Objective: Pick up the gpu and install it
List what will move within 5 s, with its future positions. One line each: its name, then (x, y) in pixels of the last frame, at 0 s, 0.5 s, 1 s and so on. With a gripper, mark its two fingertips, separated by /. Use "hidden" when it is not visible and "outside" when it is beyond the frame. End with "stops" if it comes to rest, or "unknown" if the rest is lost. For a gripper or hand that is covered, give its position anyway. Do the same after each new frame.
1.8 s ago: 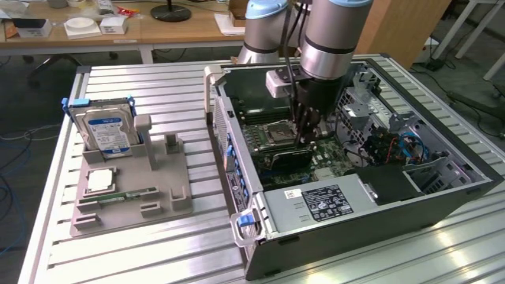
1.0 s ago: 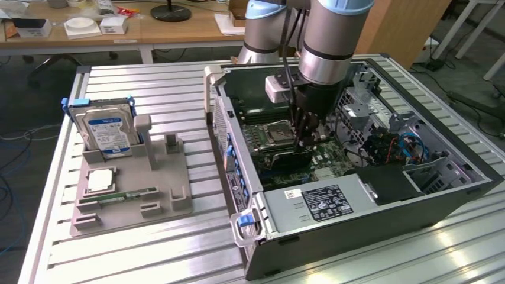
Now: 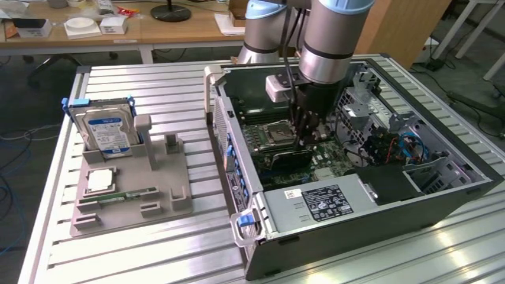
gripper: (299, 149)/(299, 149) (299, 149)/(299, 149) (299, 150)/(299, 151) (299, 151)/(299, 151) (299, 151)/(299, 151) (299, 149)/(299, 149) (295, 149)/(295, 150) (290, 151)/(290, 151) (284, 152)/(284, 152) (278, 153)/(278, 153) (273, 154)/(273, 154)

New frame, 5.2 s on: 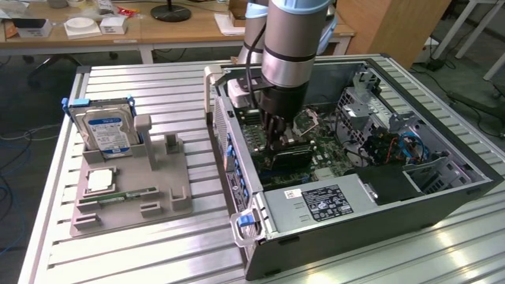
gripper: (271, 154)/(271, 154) (269, 154)/(269, 154) (269, 156)/(269, 156) (269, 154)/(269, 154) (269, 152)/(270, 153) (269, 151)/(269, 151) (268, 150)/(268, 150) (266, 149)/(266, 149) (261, 149)/(261, 149) (256, 148)/(256, 149) (254, 147)/(254, 147)

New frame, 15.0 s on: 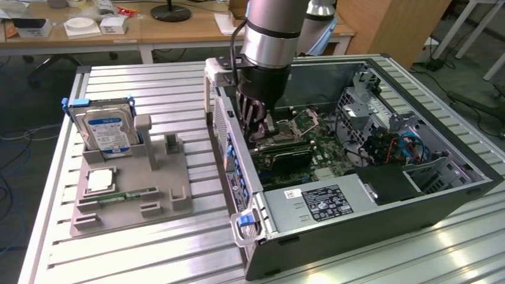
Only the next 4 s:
gripper: (248, 149)/(248, 149) (247, 148)/(247, 148) (248, 148)/(248, 148) (250, 147)/(250, 148) (256, 147)/(256, 147) (262, 146)/(262, 146) (266, 145)/(266, 145) stops

